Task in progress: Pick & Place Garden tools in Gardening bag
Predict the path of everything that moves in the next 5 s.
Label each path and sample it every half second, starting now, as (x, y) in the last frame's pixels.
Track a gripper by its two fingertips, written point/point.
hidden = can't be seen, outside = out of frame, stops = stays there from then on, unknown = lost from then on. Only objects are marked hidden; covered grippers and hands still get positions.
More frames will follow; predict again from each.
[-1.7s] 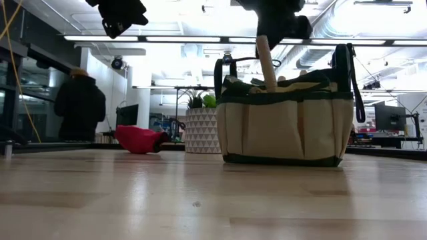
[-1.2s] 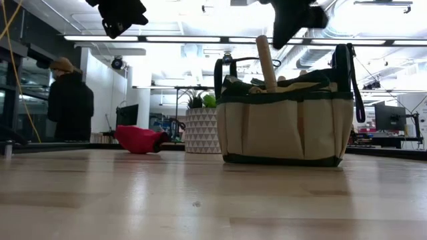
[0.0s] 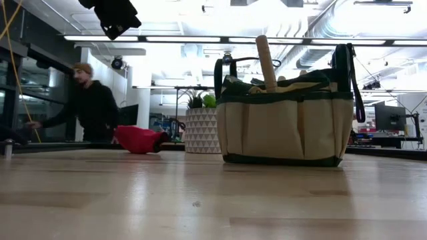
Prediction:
green spray bottle: hidden hidden hidden hidden hidden hidden (424, 137) (395, 16) (340, 1) hidden (302, 0)
robot's left gripper: (140, 23)/(137, 13) (137, 21)/(133, 11) (134, 25)/(131, 14) (134, 25)/(131, 15) (134, 25)/(131, 15) (134, 25)/(131, 15) (141, 28)/(139, 19) (150, 27)/(150, 18) (152, 29)/(153, 22) stops
robot's right gripper: outside outside outside outside outside outside outside outside/(405, 18) outside outside outside

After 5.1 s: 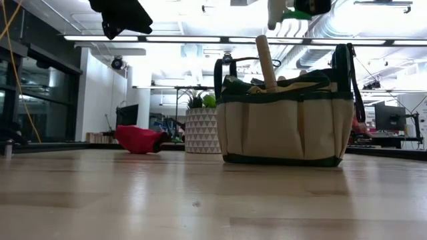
green spray bottle: (302, 0) (300, 1) (300, 10) (299, 21) (298, 31) (296, 42) (296, 58) (299, 64) (298, 63) (297, 59) (294, 54)
robot's left gripper: (151, 30)/(152, 23) (147, 32)/(147, 24) (146, 32)/(146, 24) (144, 34)/(143, 26) stops
robot's right gripper: outside/(300, 2) outside outside/(264, 1) (252, 11)/(258, 28) (264, 44)/(269, 57) (261, 60)/(266, 69) (260, 77)/(266, 85) (264, 87)/(269, 93) (261, 85)/(268, 95) (266, 69)/(271, 80) (256, 66)/(260, 75)

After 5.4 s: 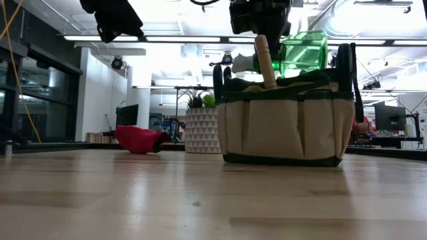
green spray bottle: (290, 56) (296, 58) (297, 69) (297, 73) (297, 73) hidden hidden hidden hidden hidden hidden
robot's left gripper: (143, 33)/(142, 25) (143, 33)/(142, 25) (143, 33)/(142, 25) (142, 33)/(142, 25) (143, 33)/(142, 25) (143, 33)/(142, 25) (143, 34)/(142, 25) (143, 34)/(142, 26) (144, 35)/(144, 27) (148, 42)/(150, 38) (144, 62)/(148, 58)
robot's right gripper: (260, 64)/(261, 73) (272, 69)/(272, 77) (273, 61)/(274, 78) (283, 51)/(285, 59) (294, 50)/(294, 50) (303, 70)/(303, 70) (268, 62)/(268, 62) (255, 80)/(255, 80) (260, 84)/(260, 84) (260, 69)/(260, 69) (278, 32)/(282, 39)

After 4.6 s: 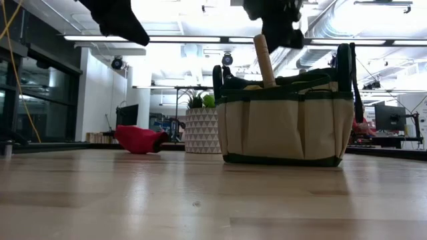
red gardening gloves: (141, 139) (141, 139) (141, 139) (139, 140) (139, 140) (168, 88) (208, 37) (247, 27) (279, 31) (286, 42) (293, 55)
robot's left gripper: (147, 43)/(149, 40) (141, 72)/(147, 69) (125, 119)/(138, 119) (123, 137)/(136, 136) (126, 139)/(127, 138) (150, 100)/(150, 100) (195, 38)/(195, 38) (233, 30)/(233, 30) (258, 39)/(258, 39) (265, 51)/(265, 51) (268, 57)/(271, 50)
robot's right gripper: (261, 60)/(261, 60) (287, 30)/(292, 39) (312, 25)/(320, 34) (311, 26)/(319, 34) (311, 26)/(319, 34) (310, 25)/(318, 34) (306, 24)/(315, 33) (304, 25)/(313, 33) (299, 22)/(308, 31) (281, 3)/(290, 17) (278, 2)/(286, 16)

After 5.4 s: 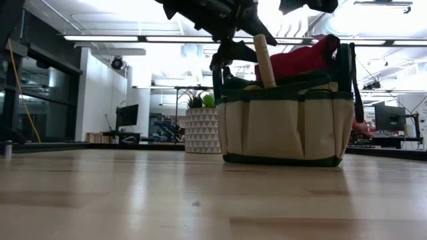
red gardening gloves: (298, 65) (298, 65) (298, 77) (298, 81) (298, 80) (296, 82) (297, 85) (299, 85) (300, 85) stops
robot's left gripper: (263, 61)/(271, 45) (228, 55)/(236, 41) (222, 51)/(229, 37) (222, 51)/(229, 37) (221, 51)/(228, 37) (221, 51)/(229, 37) (221, 51)/(229, 37) (221, 51)/(229, 37) (219, 50)/(226, 36) (192, 42)/(198, 32) (174, 38)/(178, 27)
robot's right gripper: (280, 12)/(282, 16) (300, 36)/(300, 36) (301, 78)/(301, 78) (300, 90)/(300, 90) (292, 63)/(292, 63) (286, 81)/(286, 81) (279, 99)/(279, 99) (281, 98)/(281, 98) (288, 80)/(288, 80) (315, 35)/(315, 35) (343, 19)/(343, 19)

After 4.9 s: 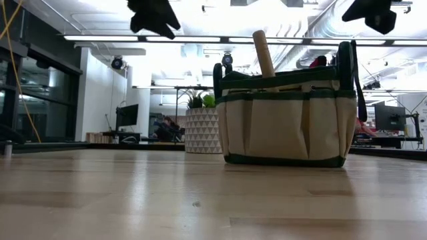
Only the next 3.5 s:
robot's left gripper: (174, 38)/(179, 29) (166, 39)/(168, 25) (138, 43)/(137, 27) (120, 47)/(118, 31) (117, 53)/(115, 38) (115, 68)/(113, 53) (114, 71)/(112, 57) (113, 66)/(108, 54)
robot's right gripper: (342, 20)/(342, 20) (338, 27)/(338, 27) (343, 8)/(343, 8) (341, 6)/(341, 6) (336, 22)/(336, 22) (332, 47)/(332, 47) (330, 61)/(330, 61) (329, 63)/(329, 63)

